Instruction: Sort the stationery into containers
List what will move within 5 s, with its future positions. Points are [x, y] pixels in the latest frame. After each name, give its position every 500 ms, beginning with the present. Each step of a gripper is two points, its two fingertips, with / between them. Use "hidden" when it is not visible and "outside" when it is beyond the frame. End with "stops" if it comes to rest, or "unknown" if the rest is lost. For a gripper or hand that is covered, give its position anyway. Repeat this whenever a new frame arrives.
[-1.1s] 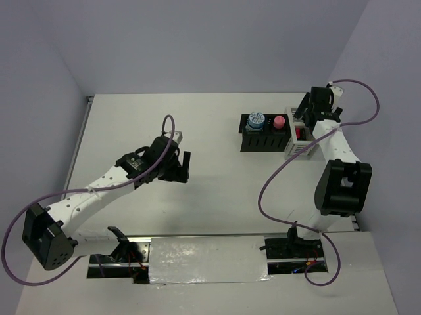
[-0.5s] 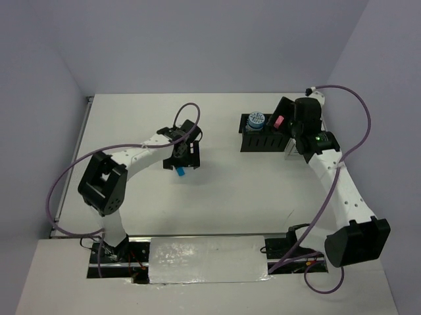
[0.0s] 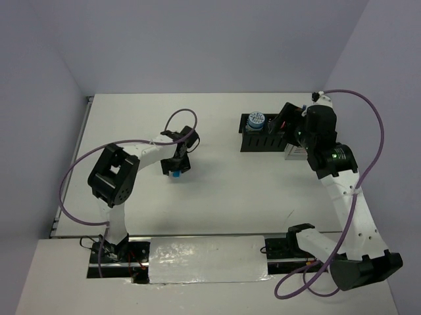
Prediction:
black highlighter with blue cap: [176, 167] [179, 170] [225, 158] [238, 155] [297, 127] [307, 133] stops
robot's left gripper: [168, 175]/[181, 172] [178, 174]/[183, 173] [222, 166]/[226, 168] [218, 162]/[236, 171] [192, 175]/[212, 182] [177, 183]/[198, 190] [172, 188]/[192, 194] [172, 189]/[192, 195] [156, 156]/[180, 155] [100, 145]/[128, 138] [82, 167]/[110, 159]
robot's right gripper: [270, 124]/[292, 133] [257, 134]/[277, 141] [230, 143]/[247, 150] [231, 147]/[234, 148] [310, 117]/[313, 118] [320, 119]/[323, 121] [315, 115]/[318, 117] [311, 122]/[319, 127] [310, 103]/[333, 115] [311, 144]/[341, 147] [311, 180]/[340, 181]

